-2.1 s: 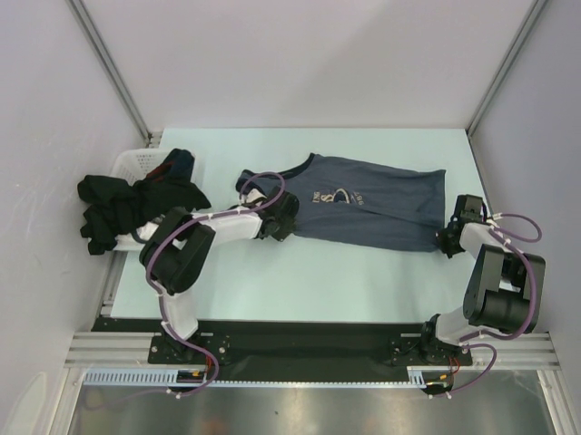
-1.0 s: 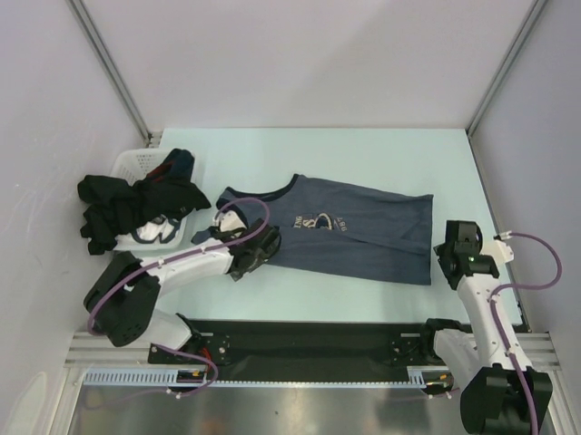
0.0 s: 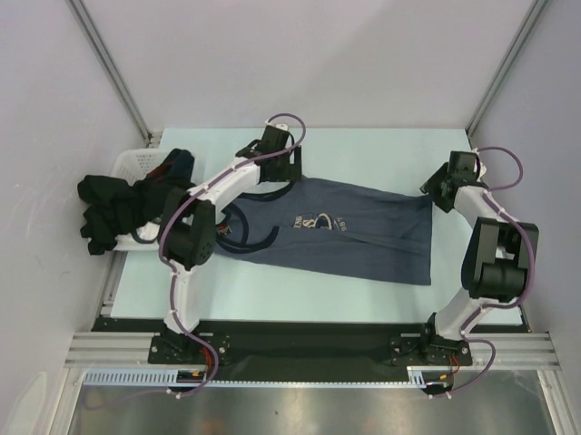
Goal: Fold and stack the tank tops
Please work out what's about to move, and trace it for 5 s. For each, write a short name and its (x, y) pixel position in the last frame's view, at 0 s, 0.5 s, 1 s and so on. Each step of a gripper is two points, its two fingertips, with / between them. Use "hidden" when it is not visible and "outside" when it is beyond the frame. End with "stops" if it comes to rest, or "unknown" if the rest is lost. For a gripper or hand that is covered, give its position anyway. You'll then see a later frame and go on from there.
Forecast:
blue-grey tank top: (327, 229) (327, 229) (327, 229) (327, 229) (327, 229) (325, 216) stops
robot's left gripper: (272, 178)/(298, 178) (277, 175)/(302, 174) (286, 170)/(305, 168) (298, 177)/(301, 177) (300, 176)/(300, 176) (289, 171)/(289, 171) (276, 169)/(295, 164) (275, 144)/(299, 141) (270, 157)/(293, 154) stops
robot's right gripper: (424, 191)/(436, 202) (426, 185)/(426, 185) (424, 182)/(430, 188) (427, 186)/(435, 195) (424, 189)/(425, 190) (422, 168)/(423, 169) (418, 173)/(422, 179) (415, 165)/(419, 171) (411, 166)/(414, 169) (412, 171)/(415, 175) (414, 172)/(415, 174)

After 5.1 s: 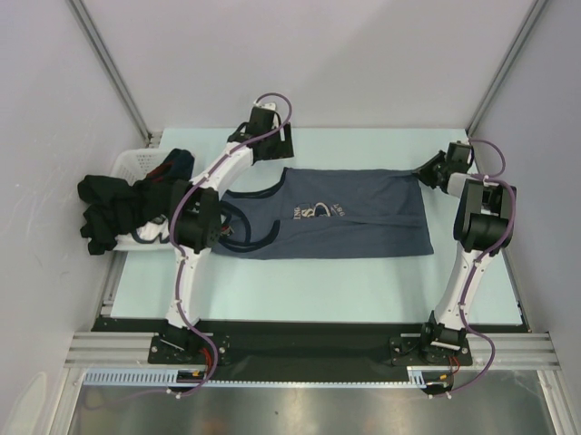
blue-grey tank top: (325, 215) (325, 215) (325, 215) (325, 215) (324, 216) (323, 217) (322, 221) (321, 224) stops
robot's left gripper: (269, 156)/(292, 154) (278, 155)/(293, 153) (288, 169)/(288, 169) (286, 164)/(286, 164) (286, 168)/(286, 168) (284, 177)/(284, 177) (279, 198)/(279, 198) (275, 204)/(275, 204) (276, 214)/(276, 214) (274, 231)/(275, 231) (256, 235)/(279, 231)
robot's right gripper: (414, 172)/(415, 173) (414, 169)/(414, 169) (413, 169)/(413, 169) (413, 168)/(413, 168) (419, 169)/(419, 169) (419, 180)/(419, 180) (421, 198)/(421, 198) (425, 202)/(425, 202) (428, 213)/(428, 213) (427, 236)/(427, 236) (432, 224)/(441, 237)

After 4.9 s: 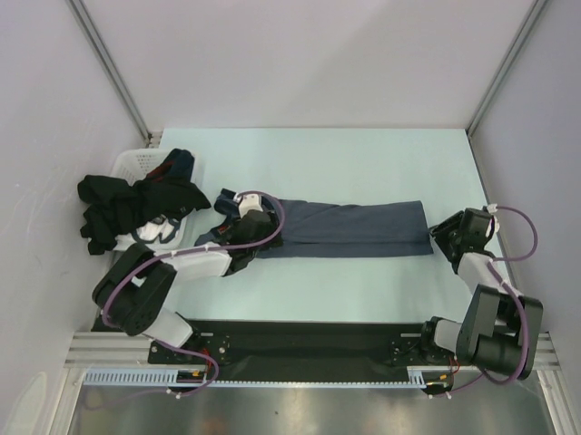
blue-grey tank top: (321, 228) (321, 228) (321, 229) (318, 231) (311, 233) (313, 234) (313, 235) (313, 235) (314, 233) (315, 218) (315, 217)
robot's left gripper: (257, 236)/(279, 232) (240, 244)/(267, 236) (232, 255)/(256, 240) (257, 196)/(279, 183) (308, 168)/(331, 162) (262, 171)/(288, 165) (271, 227)/(290, 223) (278, 229)/(293, 225) (290, 214)/(291, 214) (279, 192)/(296, 187) (273, 247)/(296, 246)
robot's right gripper: (432, 228)/(439, 239) (421, 214)/(433, 226) (420, 227)/(425, 232) (389, 262)/(390, 262) (307, 305)/(324, 308) (328, 257)/(350, 260) (348, 216)/(361, 221) (338, 215)/(348, 218) (337, 204)/(337, 204) (339, 183)/(352, 187) (343, 247)/(356, 250)

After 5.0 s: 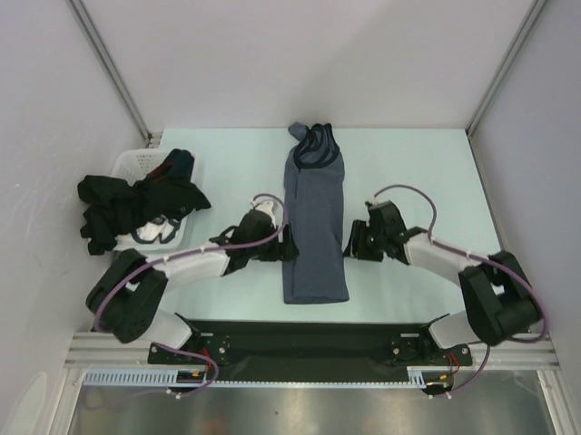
blue-grey tank top: (315, 217) (315, 217) (315, 219) (315, 219) (314, 221) (314, 204) (314, 190) (314, 184) stops
robot's left gripper: (274, 251)/(297, 251) (282, 279)/(300, 279) (288, 293)/(302, 292) (283, 299)/(290, 298) (283, 301)/(283, 301) (281, 265)/(281, 265) (286, 207)/(286, 207) (285, 186)/(285, 186) (270, 193)/(292, 187) (275, 228)/(294, 225) (282, 233)/(291, 231)
robot's right gripper: (344, 254)/(357, 256) (340, 287)/(346, 287) (344, 298)/(344, 298) (346, 299)/(349, 299) (345, 299)/(345, 299) (343, 252)/(343, 252) (340, 199)/(340, 199) (340, 182)/(340, 182) (340, 194)/(355, 198) (338, 225)/(350, 228) (335, 232)/(342, 233)

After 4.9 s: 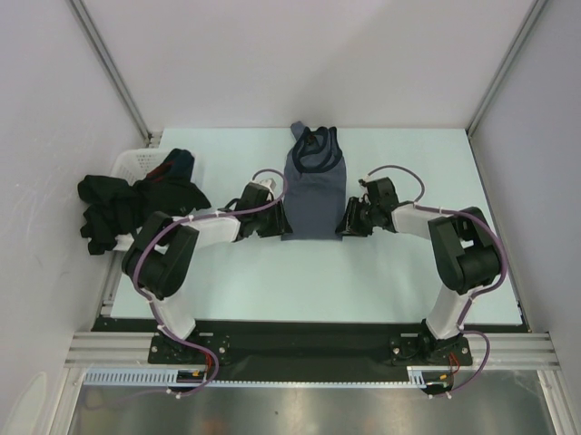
blue-grey tank top: (314, 185) (314, 185) (314, 185) (314, 188) (313, 191) (313, 214) (314, 239) (315, 225) (316, 213) stops
robot's left gripper: (281, 233)/(291, 231) (280, 234)/(293, 232) (280, 237)/(290, 235) (282, 246)/(282, 246) (288, 209)/(288, 209) (276, 292)/(276, 292) (276, 301)/(276, 301) (276, 246)/(276, 246) (280, 200)/(280, 200) (285, 179)/(285, 179) (257, 180)/(280, 173)
robot's right gripper: (336, 232)/(342, 233) (333, 234)/(344, 237) (340, 237)/(340, 237) (341, 242)/(341, 242) (339, 198)/(339, 198) (349, 283)/(349, 283) (350, 293)/(350, 293) (350, 232)/(350, 232) (348, 193)/(348, 193) (345, 176)/(345, 176) (344, 180)/(361, 188)

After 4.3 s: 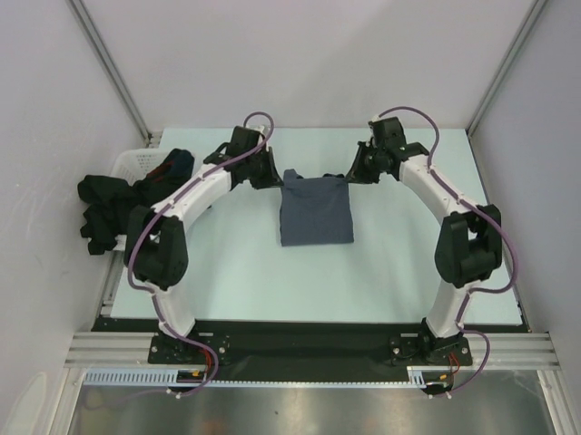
blue-grey tank top: (316, 210) (316, 210) (316, 210) (316, 209) (316, 207) (341, 205) (389, 211) (417, 216) (422, 215) (429, 215) (429, 215)
black tank top: (134, 205) (134, 205) (134, 205) (134, 205) (134, 205) (134, 205) (134, 205) (134, 205) (136, 203) (150, 202) (224, 210)
robot's left gripper: (282, 185)/(282, 185) (268, 176)/(289, 170) (263, 196)/(285, 191) (273, 209)/(291, 205) (290, 207)/(290, 207) (275, 207)/(298, 201) (246, 190)/(270, 182) (177, 198)/(203, 180) (126, 227)/(140, 198) (140, 212)/(140, 212) (181, 127)/(181, 127)
robot's right gripper: (346, 180)/(346, 180) (340, 170)/(356, 178) (339, 177)/(356, 183) (336, 199)/(348, 202) (339, 201)/(339, 201) (348, 201)/(348, 201) (441, 222)/(447, 232) (465, 202)/(481, 230) (386, 201)/(414, 214) (373, 207)/(403, 216) (374, 208)/(404, 217)

